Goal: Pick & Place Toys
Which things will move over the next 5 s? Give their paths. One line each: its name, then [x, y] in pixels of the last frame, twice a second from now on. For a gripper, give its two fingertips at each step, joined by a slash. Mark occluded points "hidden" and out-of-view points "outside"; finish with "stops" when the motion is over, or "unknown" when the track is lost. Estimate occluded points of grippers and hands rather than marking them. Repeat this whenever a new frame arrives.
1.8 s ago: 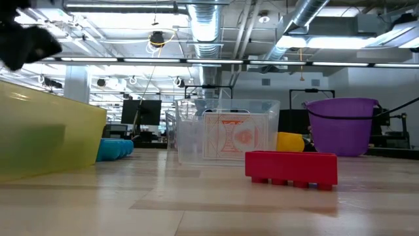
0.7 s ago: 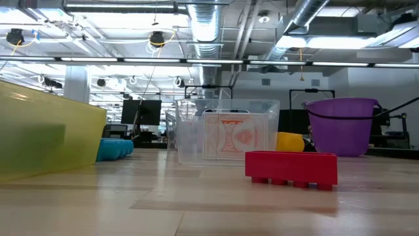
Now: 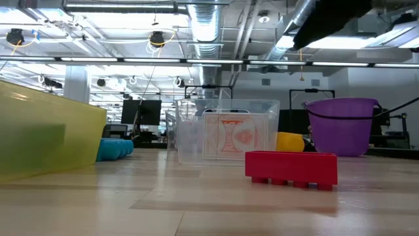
short yellow toy block: [289, 144] [289, 144] [289, 144] [289, 144] [306, 145] [344, 146] [344, 146] [345, 140] [346, 136] stops
robot's right gripper: [294, 42]/[295, 47] [290, 95]/[288, 98] [290, 116]/[288, 118] [280, 118]/[282, 122] [304, 139]/[302, 142] [351, 93]/[335, 109] [345, 44]/[324, 82] [347, 99]/[321, 119] [344, 145]/[326, 138] [344, 140]/[328, 133] [351, 134]/[341, 129]

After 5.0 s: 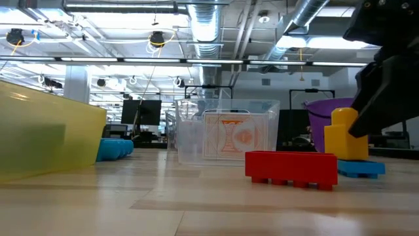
short yellow toy block: [346, 136] [344, 136] [344, 136] [345, 136] [339, 116] [309, 40] hidden hidden hidden hidden hidden
robot's right gripper: [351, 134]/[341, 129] [335, 132]/[330, 127] [333, 128]/[328, 126] [337, 125]/[334, 124] [331, 112]/[329, 114] [307, 12]/[305, 21] outside outside outside outside outside

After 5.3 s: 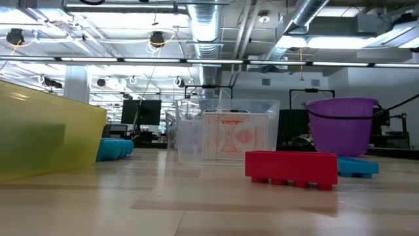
robot's right gripper: outside outside outside outside outside outside outside outside outside [283, 65]/[288, 65] [266, 95]/[281, 99]

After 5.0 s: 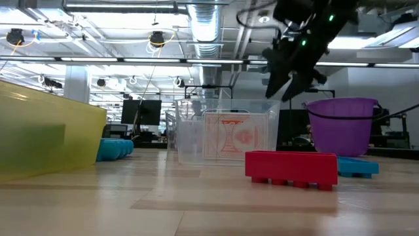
long yellow toy block: hidden hidden hidden hidden hidden [269, 149] [299, 151] [336, 153] [355, 154] stops
robot's right gripper: [266, 95]/[281, 99] [256, 127]/[271, 131] [260, 131]/[269, 133] [264, 132]/[264, 132] [262, 141]/[262, 141] [275, 148]/[275, 148] [307, 150]/[307, 150] [337, 144]/[339, 144] [336, 130]/[345, 131] [333, 138]/[339, 137] [355, 161]/[356, 157]

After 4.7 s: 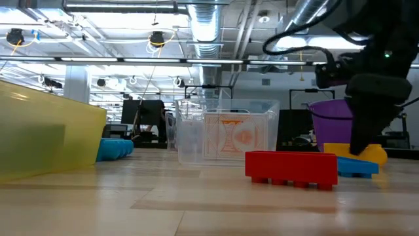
long yellow toy block: [355, 154] [358, 155] [359, 155] [365, 155] [376, 144] hidden hidden hidden hidden hidden hidden
robot's right gripper: [349, 152]/[352, 148] [354, 162]/[356, 157] [351, 160]/[354, 157] [356, 159]/[358, 159] [370, 159]/[371, 159] [353, 52]/[348, 72] outside outside outside outside outside

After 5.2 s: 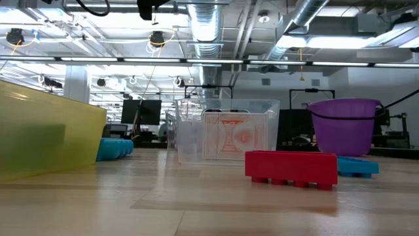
long yellow toy block: hidden hidden hidden [182, 7] [105, 14] [9, 22] hidden hidden hidden hidden hidden
robot's left gripper: outside outside outside outside outside [9, 17]/outside outside outside outside outside outside

